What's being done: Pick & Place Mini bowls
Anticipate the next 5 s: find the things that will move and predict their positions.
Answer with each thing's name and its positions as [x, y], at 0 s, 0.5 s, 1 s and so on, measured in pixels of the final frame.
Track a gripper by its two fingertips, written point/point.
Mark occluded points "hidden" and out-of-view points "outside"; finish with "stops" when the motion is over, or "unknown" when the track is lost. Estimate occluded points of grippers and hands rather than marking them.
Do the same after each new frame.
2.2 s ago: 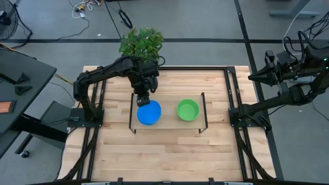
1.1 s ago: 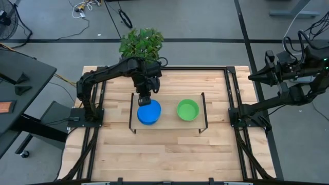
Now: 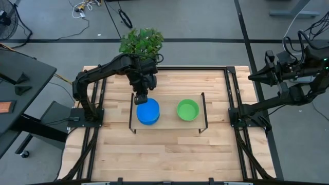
blue mini bowl: [148, 110] [147, 109] [145, 108] [142, 108] [140, 108] [144, 104] [145, 108] [147, 109] [147, 111] stops
robot's left gripper: [147, 99]/[147, 99] [147, 99]/[147, 99] [144, 98]/[144, 98] [140, 96]/[140, 96] [136, 98]/[136, 98] [141, 95]/[141, 95] [139, 99]/[139, 99] [141, 101]/[141, 101] stops

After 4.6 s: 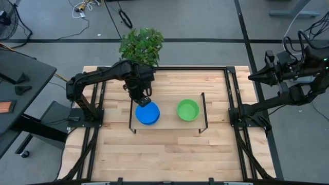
robot's left gripper: [141, 104]/[141, 104] [141, 103]/[141, 103] [142, 103]/[142, 104] [142, 103]/[142, 104] [141, 103]/[142, 104] [140, 100]/[140, 100] [146, 94]/[146, 94] [142, 102]/[142, 102] [138, 105]/[138, 105] [131, 107]/[131, 107] [126, 107]/[126, 107]

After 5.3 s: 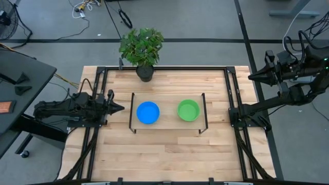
robot's right gripper: [248, 78]/[248, 78] [248, 78]/[248, 78] [248, 78]/[248, 78] [248, 78]/[248, 78] [248, 78]/[248, 78] [251, 72]/[251, 71] [241, 78]/[241, 77] [235, 89]/[235, 88] [232, 96]/[231, 95] [229, 98]/[229, 97] [229, 98]/[229, 97]

